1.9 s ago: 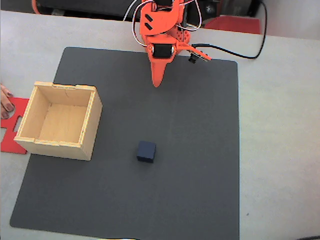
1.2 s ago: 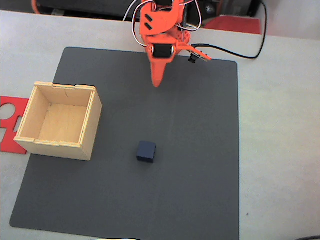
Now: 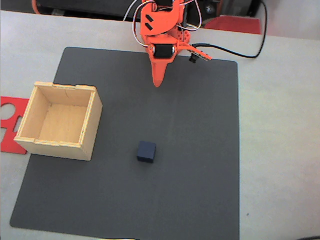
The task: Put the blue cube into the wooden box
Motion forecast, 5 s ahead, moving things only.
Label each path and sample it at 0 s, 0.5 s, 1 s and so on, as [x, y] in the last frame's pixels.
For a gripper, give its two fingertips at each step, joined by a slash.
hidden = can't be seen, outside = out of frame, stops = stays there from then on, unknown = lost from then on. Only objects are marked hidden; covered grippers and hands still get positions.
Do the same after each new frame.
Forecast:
blue cube: [146, 151] [146, 151] [146, 151] [146, 151] [146, 151] [145, 151] [144, 150] [131, 139] [70, 87] [51, 83] [77, 113]
gripper: [156, 87]/[156, 87] [130, 87]/[126, 98] [107, 125]/[101, 156] [148, 128]/[151, 164] [141, 127]/[138, 161] [144, 133]/[142, 165] [145, 141]/[144, 158] [140, 143]/[139, 154] [83, 101]/[74, 108] [48, 87]/[37, 93] [76, 111]/[69, 120]

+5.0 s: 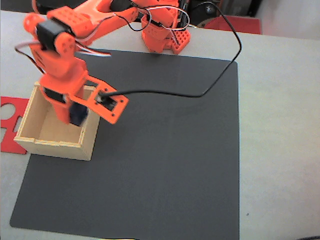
blue cube: [77, 113] [69, 100] [47, 77] [46, 95] [47, 107] [55, 122] [64, 130] [68, 134] [64, 132] [70, 135] [73, 142]
gripper: [76, 111]/[69, 120] [70, 99]/[62, 108] [50, 79]/[40, 85] [47, 94]/[37, 101] [45, 105]/[37, 112] [56, 121]/[49, 130] [67, 130]/[61, 139] [69, 131]/[62, 143] [58, 125]/[51, 135] [65, 130]/[59, 139] [76, 134]/[65, 153]

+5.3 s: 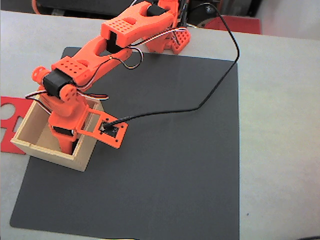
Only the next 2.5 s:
blue cube: [73, 146] [67, 152] stops
wooden box: [60, 127] [61, 132] stops
gripper: [81, 136]/[70, 159] [78, 138]/[66, 163] [75, 123]/[63, 140] outside [159, 9]/[159, 9] [154, 73]/[154, 73]

